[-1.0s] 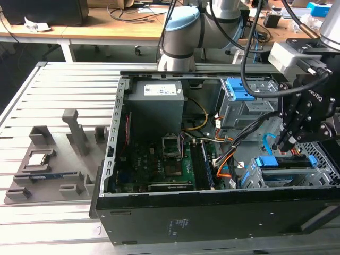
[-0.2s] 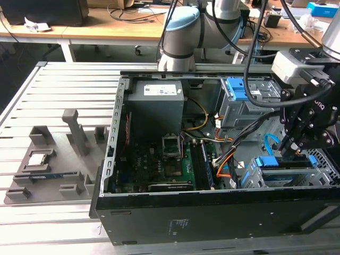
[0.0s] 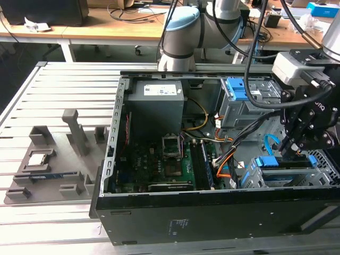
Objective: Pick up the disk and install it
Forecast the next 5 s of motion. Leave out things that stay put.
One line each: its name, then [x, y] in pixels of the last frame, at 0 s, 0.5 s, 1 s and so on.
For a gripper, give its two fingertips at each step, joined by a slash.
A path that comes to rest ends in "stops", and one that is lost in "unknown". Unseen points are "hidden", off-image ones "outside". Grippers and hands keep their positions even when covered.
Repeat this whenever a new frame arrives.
black two-finger gripper: [278, 154]/[285, 158] [280, 155]/[287, 160] [280, 156]/[287, 160] [280, 156]/[287, 160] [280, 156]/[287, 160] [280, 156]/[287, 160] [280, 156]/[287, 161] [280, 157]/[286, 161] [281, 154]/[288, 159] [289, 135]/[295, 140] [291, 131]/[298, 135]

